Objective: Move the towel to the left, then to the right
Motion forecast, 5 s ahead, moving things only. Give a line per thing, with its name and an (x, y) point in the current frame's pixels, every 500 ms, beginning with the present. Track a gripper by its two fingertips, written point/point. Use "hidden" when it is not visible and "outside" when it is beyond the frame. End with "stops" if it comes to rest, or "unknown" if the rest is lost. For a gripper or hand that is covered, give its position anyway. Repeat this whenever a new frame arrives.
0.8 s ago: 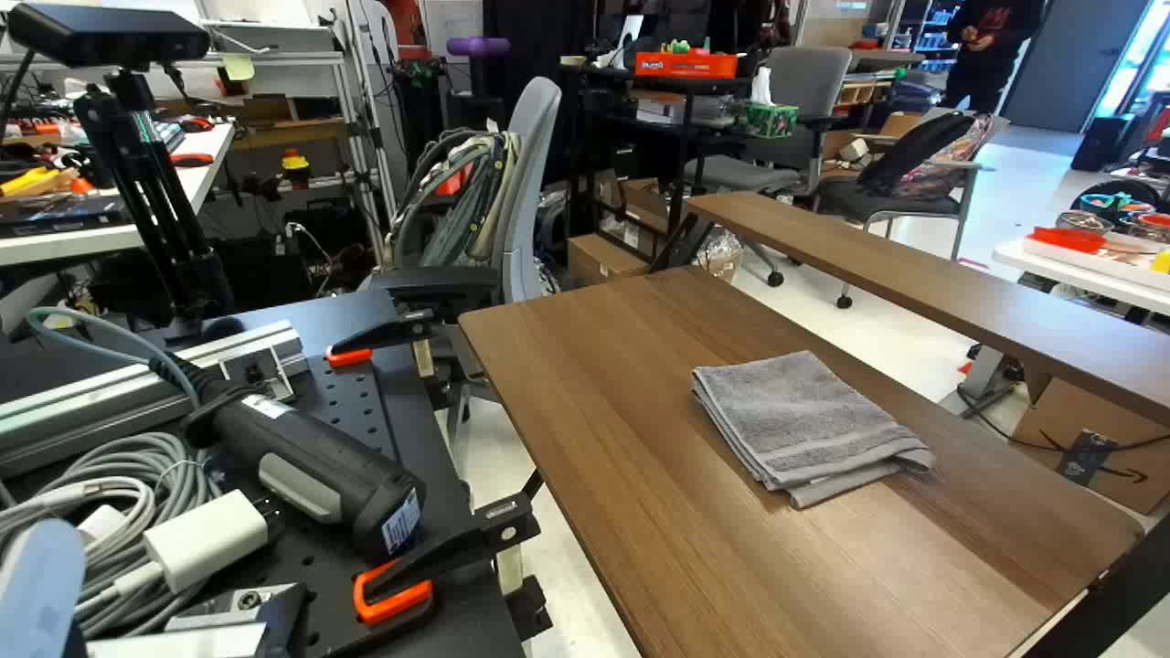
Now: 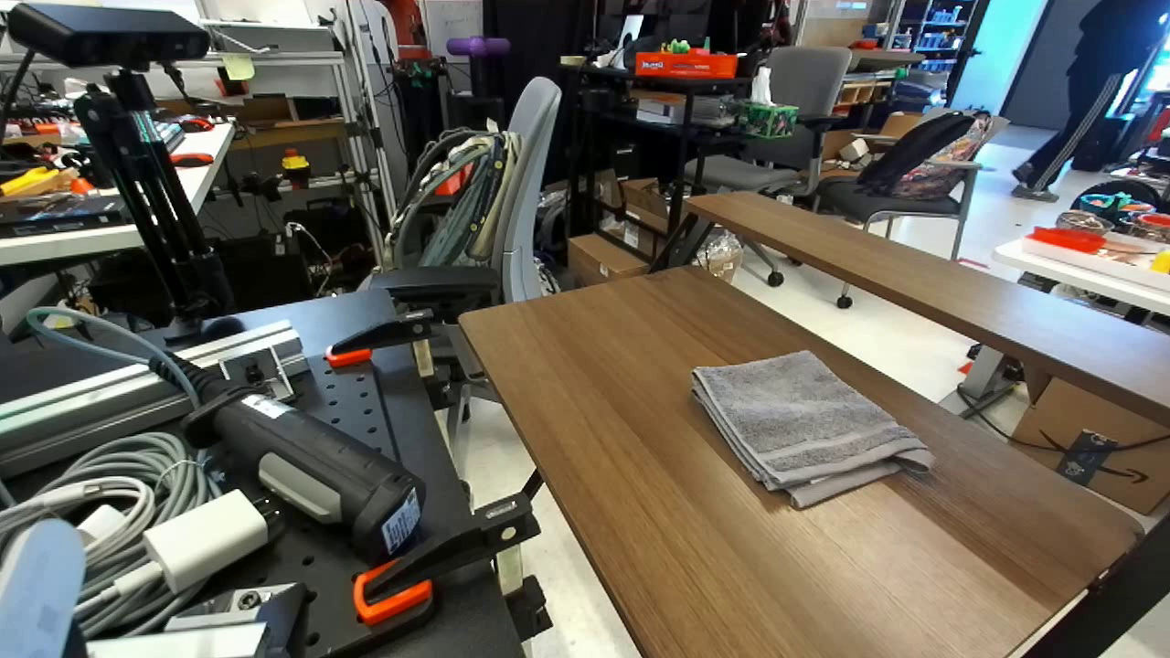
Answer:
folded gray towel: (806, 424) (806, 424) (806, 424) (806, 424) (806, 424) (806, 424) (797, 417) (753, 395) (704, 369) (672, 350) (662, 344)
gripper: outside outside (753, 164)/(710, 136) (840, 315)/(792, 267) (826, 403)/(786, 347) (829, 450)/(793, 393) (826, 458)/(786, 405) (785, 428)/(741, 389) (726, 398)/(684, 369) (705, 375)/(664, 350) (666, 311)/(625, 291)

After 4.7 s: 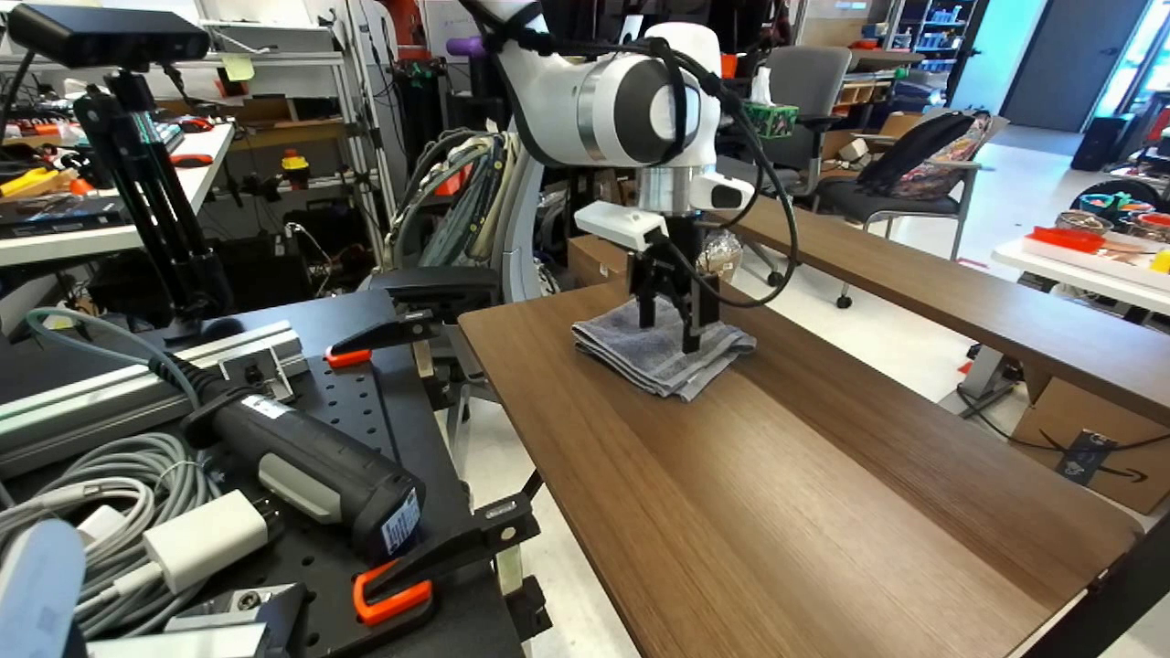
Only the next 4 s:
folded gray towel: (662, 344) (662, 344) (662, 344) (667, 346) (672, 349) (707, 366) (755, 394) (802, 431) (828, 453)
gripper: (690, 349)/(649, 327) (653, 287)/(612, 266) (648, 288)/(611, 258) (665, 339)/(629, 304) (685, 378)/(649, 342) (721, 390)/(681, 353) (779, 429)/(731, 389) (827, 470)/(772, 421) (856, 491)/(796, 436)

